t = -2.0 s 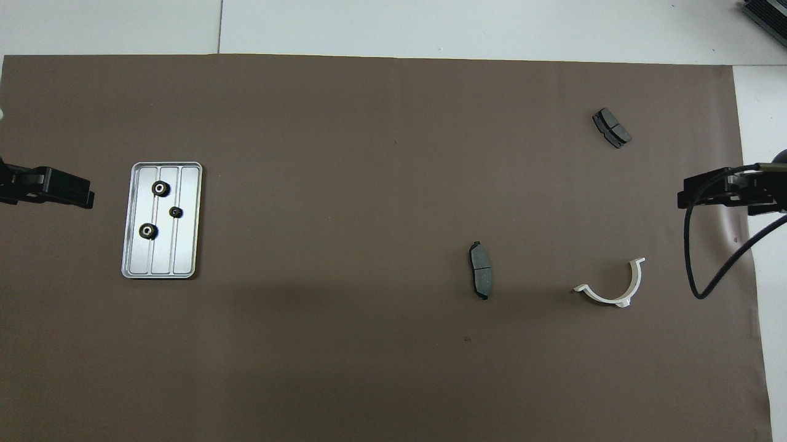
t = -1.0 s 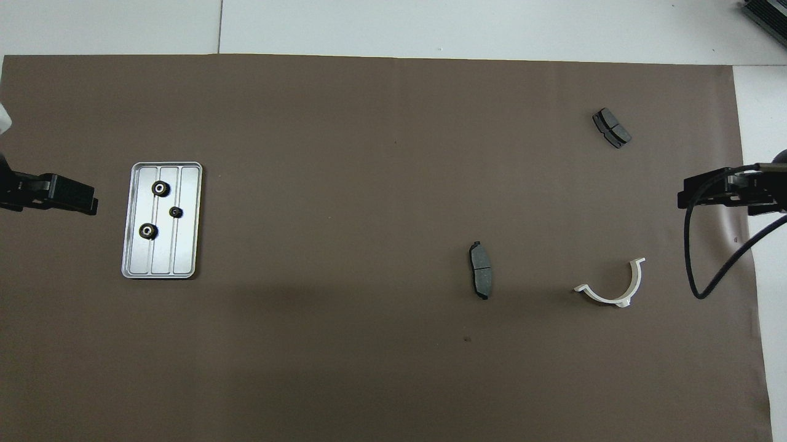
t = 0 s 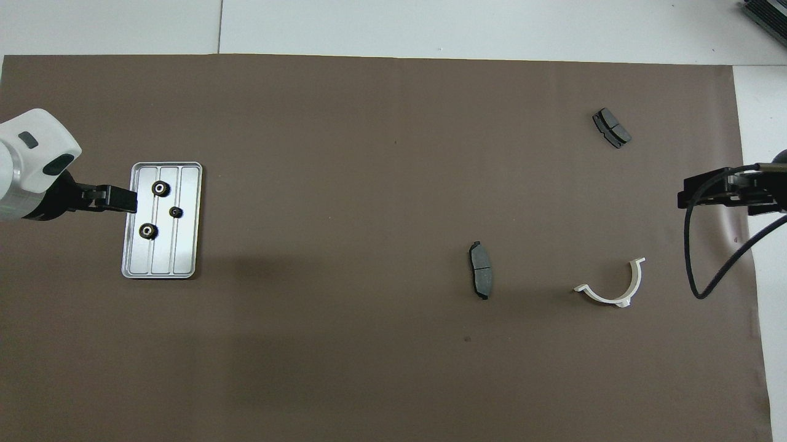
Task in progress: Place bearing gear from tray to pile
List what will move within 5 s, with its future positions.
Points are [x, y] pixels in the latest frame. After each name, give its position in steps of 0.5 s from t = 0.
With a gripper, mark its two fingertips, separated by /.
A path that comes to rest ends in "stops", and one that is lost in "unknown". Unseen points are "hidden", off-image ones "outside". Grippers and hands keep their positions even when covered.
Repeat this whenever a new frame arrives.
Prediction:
black bearing gear: [148, 231] [148, 231] [148, 231] [148, 231] [148, 231] [148, 231] [144, 225] [139, 218] [176, 220] [267, 228] [348, 236]
robot's left gripper: [144, 204]/[89, 203] [162, 211]/[112, 210] [151, 213]/[105, 209] [160, 224]/[119, 221] [157, 227]/[126, 225] [155, 232]/[130, 230] [151, 230]/[135, 229] [146, 217]/[128, 215] [194, 217]/[177, 212] [275, 225]/[258, 220] [343, 230]/[328, 224]

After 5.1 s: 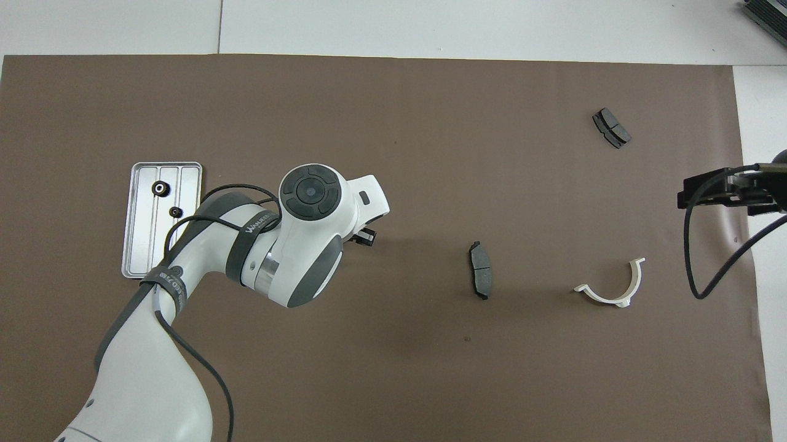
black bearing gear: [364, 238] [395, 235] hidden [386, 201] [386, 201] [386, 201] hidden hidden hidden hidden hidden
robot's left gripper: [352, 234]/[337, 228] [385, 225]/[370, 221] [393, 205]/[376, 200] [404, 199]/[366, 190] [341, 195]/[294, 189] [243, 186]/[194, 184] [201, 189]/[153, 192] [190, 201]/[145, 206] [187, 206]/[155, 210] [186, 203]/[157, 206] [183, 205]/[161, 208]
robot's right gripper: [749, 206]/[683, 200] [735, 205]/[669, 204] [731, 199]/[665, 200] [655, 173]/[594, 177] [521, 164]/[471, 162] [411, 182]/[367, 182] [401, 186]/[359, 188] [401, 196]/[372, 198] [397, 197]/[374, 198] [394, 198]/[379, 200] [414, 178]/[398, 179]

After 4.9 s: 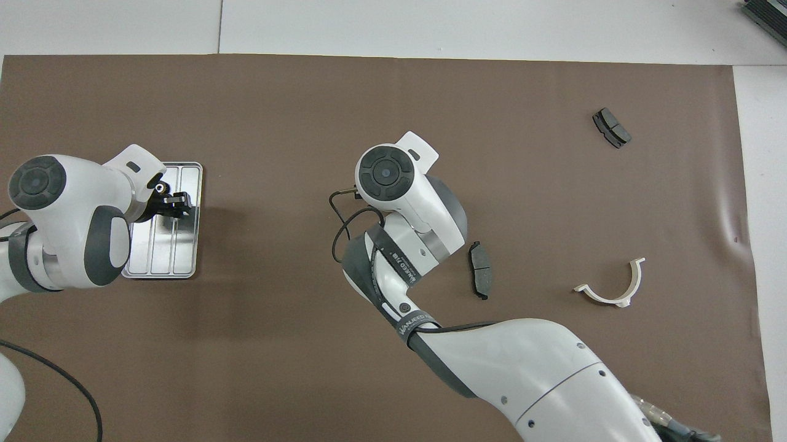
small black bearing gear: [176, 212] [176, 212] [193, 194] [268, 183] [355, 190] [383, 187] hidden [380, 163] [380, 163] [380, 163] hidden
robot's left gripper: [184, 204]/[159, 208] [179, 208]/[168, 209] [193, 195]/[182, 195] [261, 178]/[250, 175] [352, 182]/[341, 178] [383, 173]/[373, 170] [388, 164]/[377, 161] [389, 158]/[353, 147] [330, 157]/[286, 149] [227, 151]/[181, 150] [181, 169]/[135, 171]
robot's right gripper: [401, 190]/[386, 191] [508, 142]/[491, 142] [590, 178]/[573, 180] [613, 198]/[598, 200] [621, 194]/[590, 199] [601, 167]/[556, 172] [554, 166]/[509, 170] [532, 163]/[488, 165] [458, 155]/[416, 157] [408, 154]/[367, 160] [399, 158]/[367, 166]

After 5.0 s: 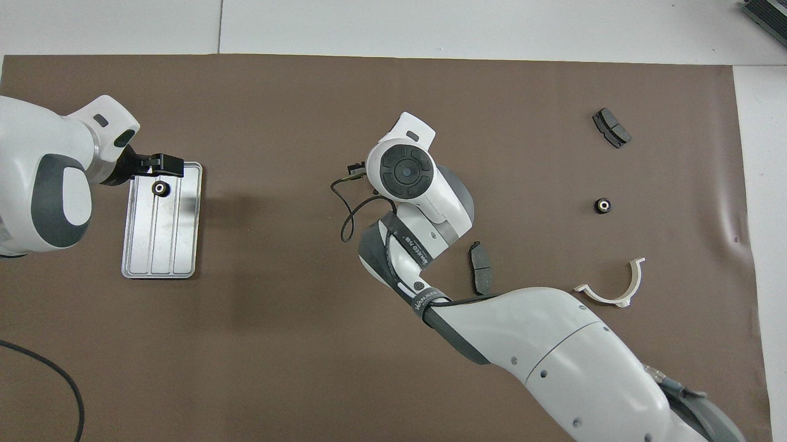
black bearing gear: [161, 188] [161, 188] [161, 188] [161, 188] [159, 184] [194, 175] [275, 175] [343, 181] [378, 173] [403, 165] hidden
robot's left gripper: [179, 170]/[133, 172] [173, 176]/[129, 180] [175, 178]/[133, 183] [169, 184]/[145, 186] [162, 184]/[147, 185] [198, 168]/[180, 166] [282, 170]/[266, 166] [354, 174]/[338, 167] [381, 159]/[366, 153] [406, 159]/[391, 154] [404, 152]/[363, 140]
robot's right gripper: [398, 158]/[368, 165] [390, 160]/[374, 163] [397, 149]/[387, 151] [507, 126]/[495, 127] [555, 155]/[544, 157] [559, 164]/[549, 165] [570, 154]/[538, 157] [576, 146]/[531, 152] [560, 150]/[514, 154] [529, 160]/[483, 161] [523, 162]/[478, 162]

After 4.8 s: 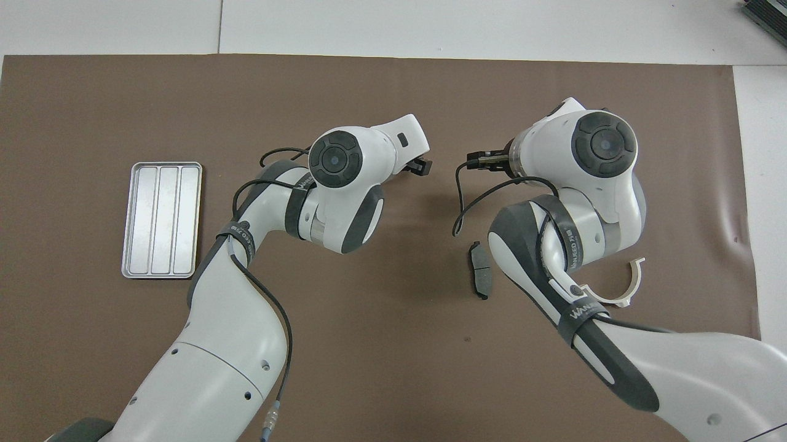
black bearing gear: hidden [403, 162] hidden hidden hidden hidden hidden hidden hidden [559, 233] [559, 233]
robot's left gripper: [418, 159]/[383, 147] [348, 151]/[304, 140] [210, 166]/[156, 156] [107, 187]/[46, 182] [31, 209]/outside [32, 207]/outside [31, 201]/outside [35, 199]/outside [44, 214]/outside [37, 220]/outside [31, 224]/outside
robot's right gripper: [525, 161]/[480, 162] [489, 153]/[443, 156] [428, 149]/[386, 155] [423, 153]/[384, 163] [414, 154]/[390, 160] [416, 155]/[394, 160] [412, 157]/[397, 160] [463, 142]/[447, 144] [548, 194]/[532, 198] [566, 223]/[551, 227] [581, 221]/[547, 228]

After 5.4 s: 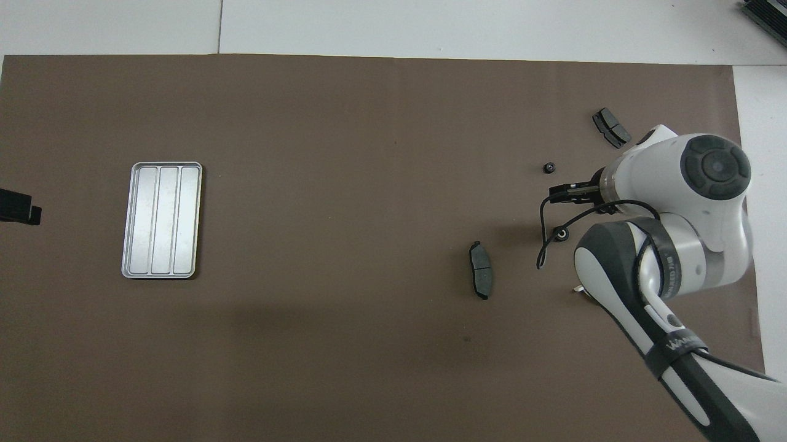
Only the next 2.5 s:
robot's right gripper: [607, 193]/[559, 196] [674, 178]/[615, 175] [757, 199]/[686, 191] [759, 216]/[691, 205] [756, 218]/[687, 211] [754, 213]/[683, 209]

